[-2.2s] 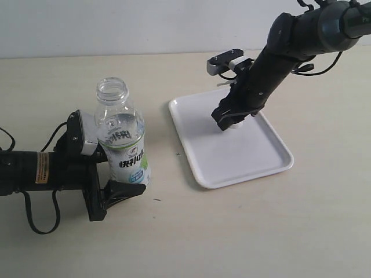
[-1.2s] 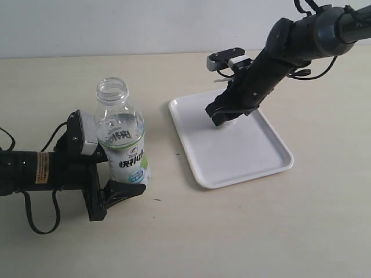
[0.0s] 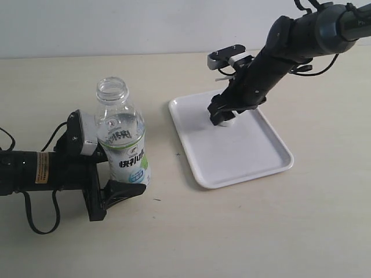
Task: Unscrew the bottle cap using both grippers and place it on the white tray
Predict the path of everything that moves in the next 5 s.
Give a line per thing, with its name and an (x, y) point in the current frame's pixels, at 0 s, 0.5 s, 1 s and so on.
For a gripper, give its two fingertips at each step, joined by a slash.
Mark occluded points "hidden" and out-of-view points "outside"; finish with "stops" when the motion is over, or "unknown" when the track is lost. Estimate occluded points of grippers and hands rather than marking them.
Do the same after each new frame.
clear plastic bottle with lime label: (122, 137) (122, 136) (122, 133) (122, 132) (121, 131) (120, 129) stops
robot's left gripper: (137, 156)/(146, 188) (137, 157)/(146, 188) (137, 157)/(147, 186) (136, 157)/(147, 184) (136, 157)/(147, 184) (135, 154)/(147, 182) (134, 153)/(147, 179) (131, 150)/(146, 176) (129, 148)/(146, 176) (128, 140)/(145, 169) (122, 135)/(140, 166)
robot's right gripper: (213, 121)/(236, 109) (228, 59)/(230, 58) (307, 5)/(308, 5) outside (344, 135)/(344, 135) (341, 141)/(341, 141) stops

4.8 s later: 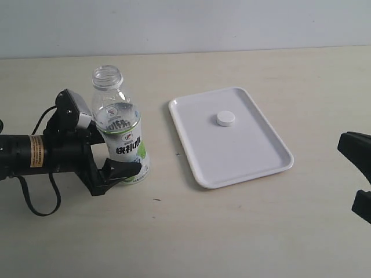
robot's left gripper: (123, 137)/(141, 168) (116, 134)/(135, 165) (108, 133)/(128, 166) (102, 134)/(120, 168) (70, 110)/(82, 134) (75, 123)/(82, 157) (76, 124)/(81, 159) (78, 131)/(78, 132) (35, 102)/(35, 102) (33, 108)/(33, 108) (33, 108)/(33, 109)

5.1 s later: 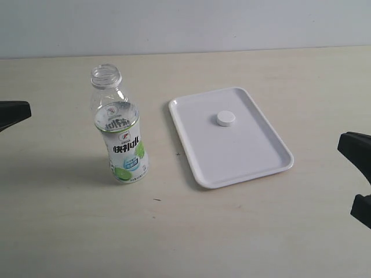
robot's left gripper: (33, 108)/(33, 109) (33, 108)/(33, 109) (33, 109)/(33, 109) (33, 109)/(33, 109) (33, 109)/(33, 109) (33, 109)/(33, 109) (33, 111)/(33, 111) (33, 111)/(34, 112) (17, 72)/(17, 72) outside outside
robot's right gripper: (341, 142)/(341, 142) outside outside outside stops

